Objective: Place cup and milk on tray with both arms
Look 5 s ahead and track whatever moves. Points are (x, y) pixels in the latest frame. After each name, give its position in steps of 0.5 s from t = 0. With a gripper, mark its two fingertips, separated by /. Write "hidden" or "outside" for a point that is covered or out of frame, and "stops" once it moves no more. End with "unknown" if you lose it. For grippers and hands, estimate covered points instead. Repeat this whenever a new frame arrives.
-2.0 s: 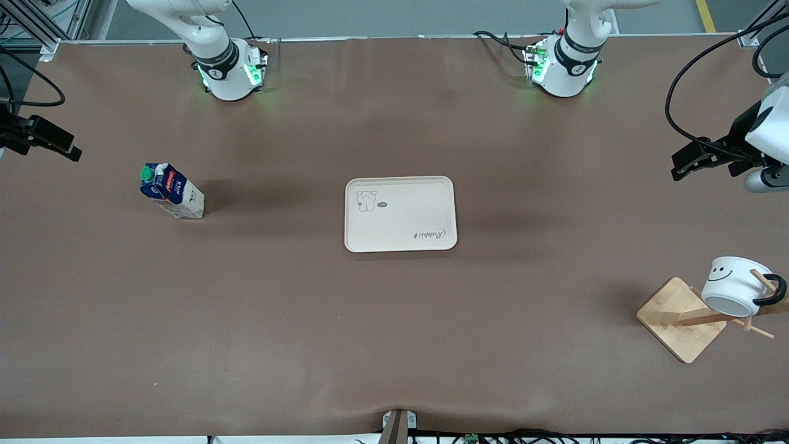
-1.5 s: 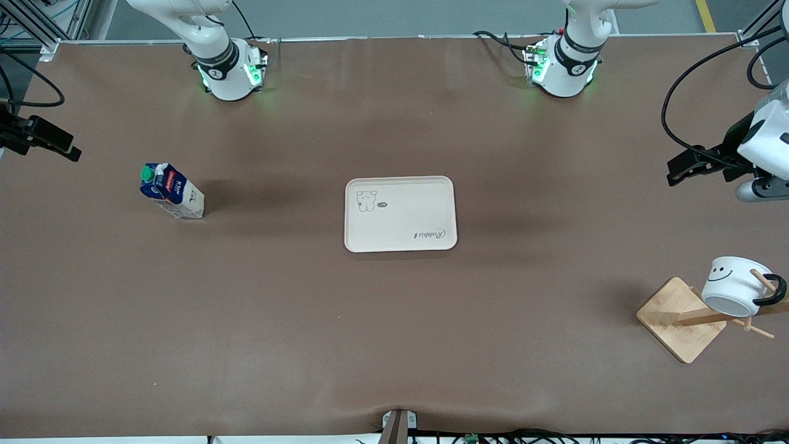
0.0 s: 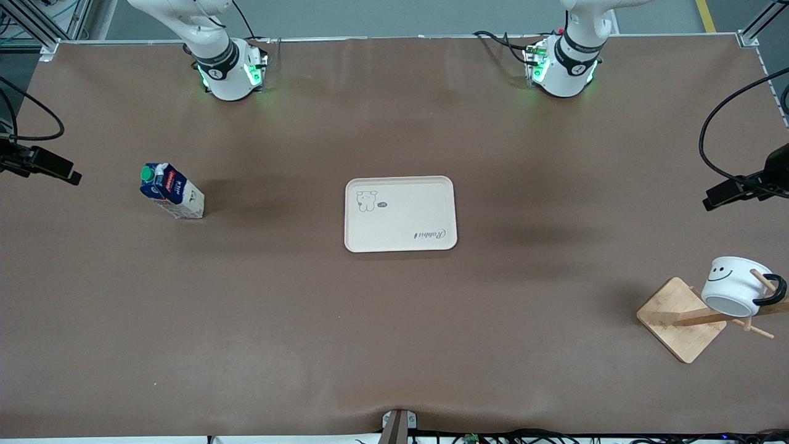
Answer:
white smiley cup: (738, 286) (738, 286) (738, 288) (738, 292) (741, 299) (741, 303) (736, 299) (732, 295) (725, 286) (713, 271) (682, 257)
robot's left gripper: (707, 207)/(755, 197) (706, 235)/(748, 229) (719, 250)/(756, 252) (711, 272)/(747, 277) (717, 283)/(750, 288) (717, 284)/(734, 287) (712, 282)/(715, 283) (709, 280)/(712, 281) (690, 263)/(693, 264) (681, 251)/(683, 251) (658, 239)/(660, 238)
robot's right gripper: (32, 173)/(78, 180) (62, 182)/(106, 188) (65, 184)/(106, 192) (69, 189)/(107, 198) (61, 192)/(101, 202) (84, 191)/(120, 200) (105, 183)/(135, 192) (113, 178)/(147, 184) (118, 178)/(155, 181) (129, 182)/(165, 180) (131, 182)/(167, 179)

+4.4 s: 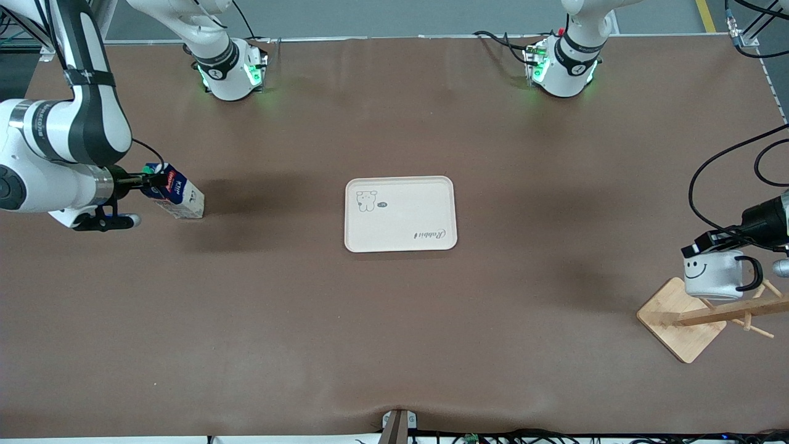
blue and white milk carton: (173, 191) (173, 191) (173, 191) (171, 189) (169, 187) (157, 185) (136, 185) (149, 192) (179, 194) (219, 192) (281, 195)
white smiley cup: (718, 274) (698, 260) (627, 244) (563, 242) (499, 239) (451, 238) (431, 234) (427, 223) (428, 216) stops
robot's left gripper: (685, 254)/(687, 254) (667, 241)/(669, 240) (604, 232)/(606, 231) (530, 233)/(531, 230) (466, 244)/(466, 241) (435, 256)/(435, 253) (421, 249)/(421, 246) (418, 237)/(418, 234) (418, 227)/(418, 225) (421, 235)/(422, 217) (438, 246)/(445, 211)
robot's right gripper: (128, 181)/(164, 179) (132, 183)/(168, 180) (137, 181)/(172, 178) (148, 181)/(175, 178) (154, 175)/(172, 173) (132, 178)/(152, 176) (108, 172)/(130, 172) (114, 177)/(138, 175) (142, 180)/(166, 178) (199, 174)/(223, 173) (263, 174)/(285, 174)

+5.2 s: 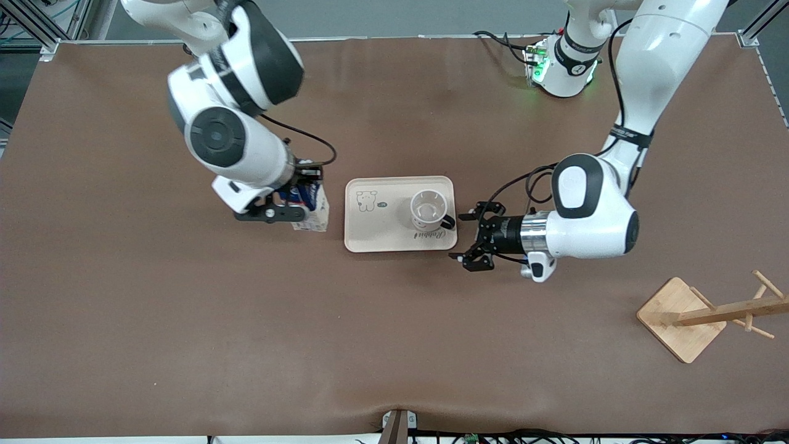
blue and white milk carton: (306, 199) (357, 193) (368, 197) hidden hidden hidden hidden hidden hidden (374, 202) (374, 202)
robot's left gripper: (452, 254)/(461, 219) (516, 275)/(528, 239) (569, 277)/(592, 246) (627, 238)/(666, 217) (669, 213)/(716, 199) (686, 196)/(738, 190) (701, 158)/(752, 150) (696, 156)/(746, 148) (696, 156)/(746, 148) (691, 159)/(740, 151) (689, 159)/(739, 151)
robot's right gripper: (290, 181)/(312, 181) (346, 180)/(366, 180) (356, 186)/(375, 184) (357, 186)/(376, 184) (360, 193)/(380, 190) (350, 199)/(385, 194) (350, 199)/(385, 194) (353, 201)/(389, 197) (353, 201)/(390, 199) (344, 200)/(383, 203) (276, 220)/(318, 229)

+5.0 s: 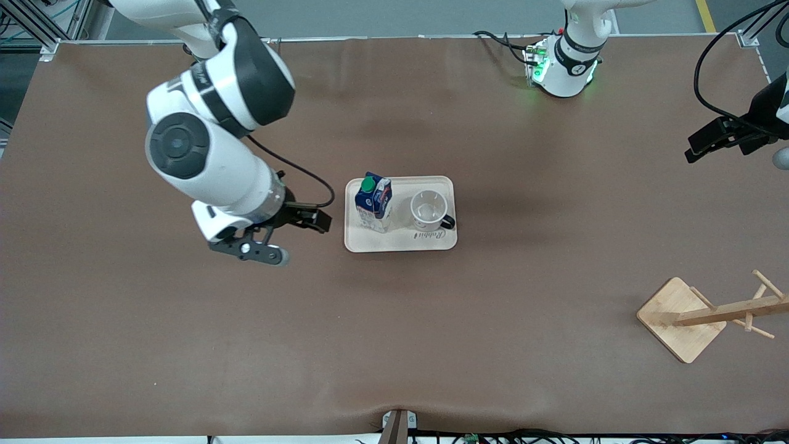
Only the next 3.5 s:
robot's left gripper: (690, 159)/(739, 151) (690, 159)/(739, 151) (691, 159)/(740, 151) (691, 159)/(740, 151) (690, 159)/(739, 152) (686, 159)/(736, 152) (665, 158)/(715, 153) (665, 158)/(715, 154)
robot's right gripper: (280, 219)/(322, 228) (199, 194)/(244, 203) (138, 169)/(188, 171) (84, 174)/(134, 168) (49, 169)/(100, 164) (61, 151)/(110, 146) (36, 148)/(88, 145) (35, 149)/(87, 146)

